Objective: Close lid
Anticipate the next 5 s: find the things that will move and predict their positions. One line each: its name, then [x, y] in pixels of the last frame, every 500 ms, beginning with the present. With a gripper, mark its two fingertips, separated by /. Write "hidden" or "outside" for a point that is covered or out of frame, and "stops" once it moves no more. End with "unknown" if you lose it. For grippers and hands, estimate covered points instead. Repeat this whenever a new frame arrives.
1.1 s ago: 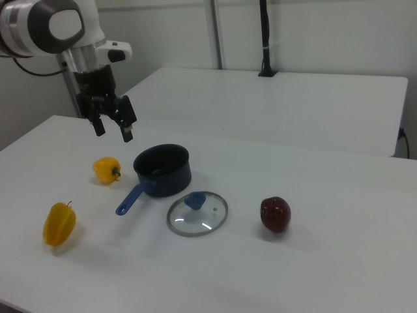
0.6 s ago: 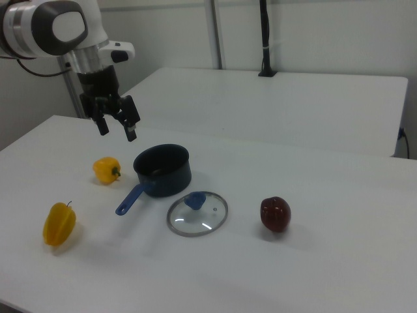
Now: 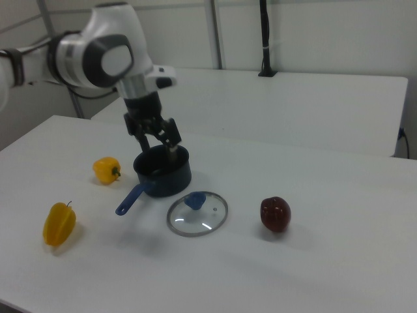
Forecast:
glass lid with blue knob: [197, 213] [197, 213] [197, 213] [197, 209] [197, 197] [192, 184] [180, 170] [169, 155] [163, 153] stops
black two-finger gripper: [146, 152]/[173, 158] [160, 170]/[186, 177] [174, 188]/[199, 196] [183, 195]/[206, 202] [184, 184]/[204, 189] [179, 172]/[197, 176] [167, 159]/[185, 161] [155, 147]/[173, 147] [149, 144]/[166, 144] stops

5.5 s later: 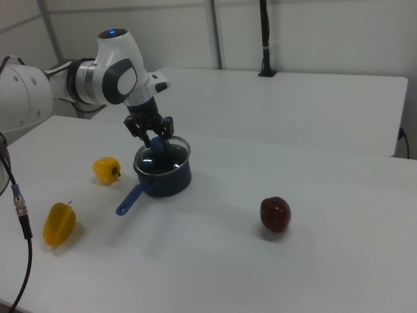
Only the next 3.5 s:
black two-finger gripper: [148, 146]/[166, 146] [148, 146]/[166, 146] [148, 146]/[166, 147] [147, 147]/[165, 147] [146, 147]/[164, 147] [138, 144]/[159, 144] [129, 140]/[154, 141] [120, 136]/[149, 137]

